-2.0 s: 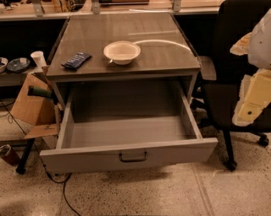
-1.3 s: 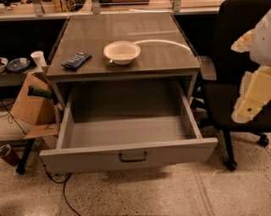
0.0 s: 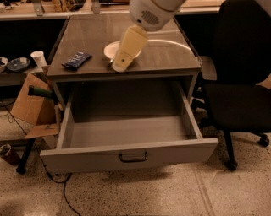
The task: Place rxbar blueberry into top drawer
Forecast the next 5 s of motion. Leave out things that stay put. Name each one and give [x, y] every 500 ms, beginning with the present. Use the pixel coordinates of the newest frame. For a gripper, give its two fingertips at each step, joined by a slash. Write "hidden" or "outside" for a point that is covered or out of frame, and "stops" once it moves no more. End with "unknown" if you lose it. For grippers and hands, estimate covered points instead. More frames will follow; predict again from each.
robot gripper with yellow fingers: [119, 69]/[133, 12] [92, 65]/[107, 13] [84, 65]/[100, 17] [85, 68]/[101, 26] [84, 67]/[99, 30] [78, 65]/[92, 31] [67, 66]/[81, 33] [68, 66]/[83, 35] [69, 64]/[84, 36] [68, 63]/[84, 37] [66, 65]/[82, 39]

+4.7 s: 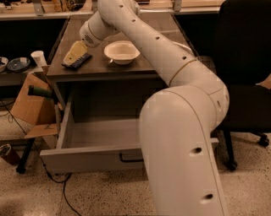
robot gripper with yellow fingers: [67, 63]/[83, 37] [66, 66]/[82, 39] [65, 68]/[80, 42] [63, 70]/[78, 43] [58, 70]/[75, 45] [58, 72]/[74, 47] [60, 73]/[75, 51] [63, 71]/[74, 55] [66, 68]/[72, 59] stops

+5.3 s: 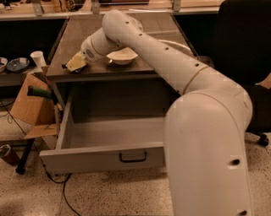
blue RXBAR snack bar: [77, 63] [80, 65] [84, 69] [91, 80] [92, 84] [99, 93] [108, 104] [108, 108] [108, 112] [108, 116] [107, 118]
robot gripper with yellow fingers: [69, 69]/[74, 60] [74, 72]/[78, 61] [78, 76]/[82, 62] [86, 88]/[88, 71] [86, 93]/[88, 75] [93, 101]/[95, 82] [102, 113]/[104, 93] [102, 116]/[105, 100] [102, 119]/[106, 106] [102, 122]/[106, 111] [101, 124]/[105, 114]

